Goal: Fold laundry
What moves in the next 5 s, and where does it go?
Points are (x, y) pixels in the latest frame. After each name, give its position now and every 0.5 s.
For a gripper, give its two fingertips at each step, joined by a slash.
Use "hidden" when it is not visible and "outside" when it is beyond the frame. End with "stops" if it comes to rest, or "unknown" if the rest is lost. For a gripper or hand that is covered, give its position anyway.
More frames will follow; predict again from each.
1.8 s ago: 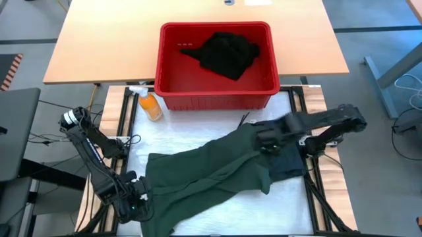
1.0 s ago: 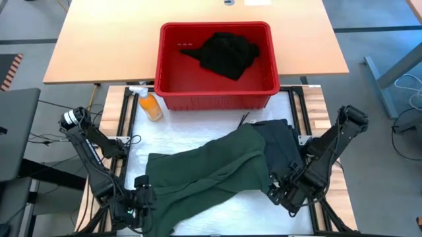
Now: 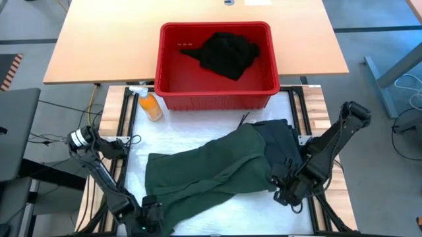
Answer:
robot's left gripper: (160, 222)/(159, 228) (150, 217)/(150, 217) (148, 224)/(148, 224) (144, 214)/(144, 214) (161, 183)/(162, 186) (174, 153)/(174, 154) (163, 126)/(163, 127) (164, 139)/(164, 139) (164, 143)/(164, 143) stops
robot's right gripper: (274, 183)/(274, 183) (291, 177)/(291, 177) (298, 182)/(298, 178) (278, 164)/(279, 157) (251, 149)/(253, 142) (242, 147)/(245, 140) (239, 145)/(242, 138) (236, 139)/(240, 133) (236, 135)/(240, 129) (230, 138)/(234, 132) (217, 139)/(220, 134)

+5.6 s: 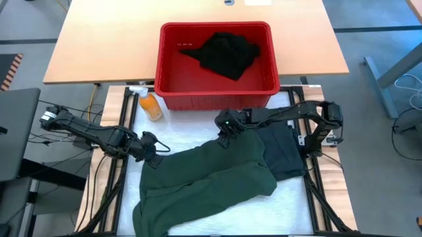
dark green trousers: (201, 179) (201, 179) (201, 179) (201, 179) (202, 177) (204, 173) (202, 179) (196, 191) stops
robot's left gripper: (156, 157)/(156, 157) (155, 155)/(156, 156) (155, 156)/(160, 163) (157, 156)/(159, 160) (158, 159)/(158, 159) (155, 152)/(155, 152) (157, 174)/(157, 174) (155, 200)/(155, 200) (166, 208)/(166, 208) (167, 207)/(167, 207) (160, 212)/(160, 212)
robot's right gripper: (218, 135)/(221, 130) (221, 135)/(223, 130) (224, 130)/(228, 126) (225, 136)/(230, 129) (228, 135)/(229, 135) (230, 118)/(231, 117) (235, 135)/(235, 134) (241, 176)/(241, 175) (243, 172)/(243, 170) (255, 168)/(257, 157) (252, 141)/(257, 134)

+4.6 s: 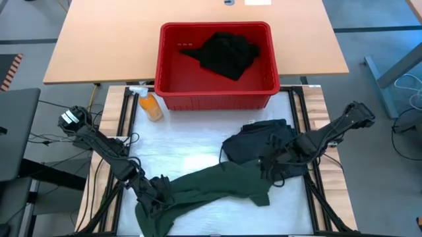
dark green trousers: (198, 192) (196, 193) (191, 196) (193, 196) (191, 196) (187, 193) (186, 192) (186, 192) (185, 192) (187, 196) (196, 194)
folded navy garment with drawstring: (266, 149) (265, 150) (264, 151) (264, 151) (264, 151) (261, 135) (260, 131) stops
robot's left gripper: (167, 207)/(167, 207) (160, 213)/(160, 213) (152, 210)/(152, 210) (154, 205)/(155, 209) (148, 206)/(148, 212) (135, 211)/(136, 216) (139, 208)/(141, 214) (143, 205)/(144, 213) (144, 211)/(145, 220) (137, 207)/(138, 214) (148, 196)/(148, 199)
robot's right gripper: (255, 164)/(258, 154) (252, 134)/(258, 128) (252, 160)/(255, 154) (271, 182)/(275, 175) (265, 185)/(267, 181) (255, 158)/(258, 155) (254, 170)/(256, 168) (249, 176)/(256, 172) (234, 177)/(241, 173) (241, 189)/(242, 188) (257, 169)/(257, 169)

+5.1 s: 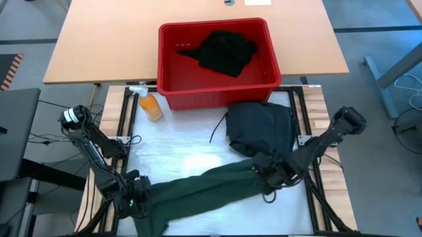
dark green trousers: (197, 194) (204, 190) (204, 190) (203, 191) (202, 191) (202, 192) (204, 194) (211, 194) (211, 191) (210, 188) (213, 187)
robot's left gripper: (147, 194)/(148, 197) (150, 199)/(150, 200) (148, 197)/(148, 198) (154, 203)/(154, 204) (154, 207)/(154, 208) (154, 211)/(155, 212) (159, 207)/(159, 207) (177, 191)/(177, 192) (166, 211)/(166, 212) (179, 202)/(179, 203) (212, 196)/(212, 196)
robot's right gripper: (255, 168)/(255, 167) (264, 167)/(265, 164) (278, 174)/(285, 165) (266, 173)/(274, 168) (270, 176)/(278, 172) (264, 176)/(271, 172) (268, 181)/(269, 180) (279, 175)/(279, 174) (264, 165)/(265, 164) (262, 160)/(262, 159) (263, 160)/(264, 159)

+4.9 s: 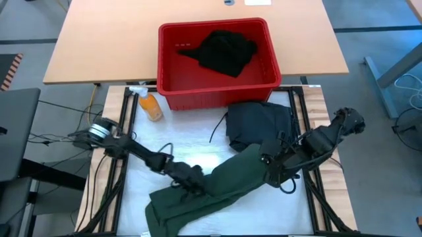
dark green trousers: (210, 188) (221, 185) (225, 188) (220, 192) (216, 195) (212, 198) stops
robot's left gripper: (205, 195)/(205, 195) (237, 183)/(237, 183) (228, 176)/(228, 176) (189, 161)/(189, 161) (176, 160)/(176, 160) (173, 163)/(173, 163) (186, 177)/(186, 177) (192, 193)/(192, 193) (193, 188)/(193, 192) (194, 177)/(195, 187) (192, 180)/(194, 189)
robot's right gripper: (263, 159)/(263, 158) (266, 162)/(266, 161) (264, 162)/(265, 161) (245, 170)/(245, 169) (206, 194)/(206, 193) (200, 210)/(202, 201) (222, 201)/(226, 191) (238, 193)/(243, 182) (248, 177)/(253, 170) (243, 177)/(249, 171) (240, 181)/(247, 175)

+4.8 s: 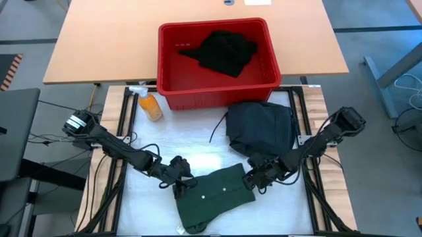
dark green trousers: (212, 197) (211, 199) (210, 198) (209, 197) (206, 196) (203, 194) (202, 195) (202, 195) (202, 196) (202, 196) (205, 192)
robot's left gripper: (193, 177)/(194, 186) (191, 188)/(192, 197) (192, 187)/(194, 196) (186, 189)/(187, 197) (193, 175)/(193, 185) (204, 155)/(203, 166) (221, 154)/(219, 168) (223, 165)/(219, 176) (223, 167)/(219, 177) (222, 173)/(221, 173) (222, 171)/(222, 171)
robot's right gripper: (242, 178)/(248, 173) (238, 183)/(244, 177) (235, 183)/(237, 179) (231, 182)/(232, 181) (223, 172)/(223, 171) (222, 173)/(222, 172) (222, 174)/(222, 173) (222, 176)/(222, 174) (223, 176)/(222, 175) (223, 178)/(223, 175) (244, 179)/(244, 170)

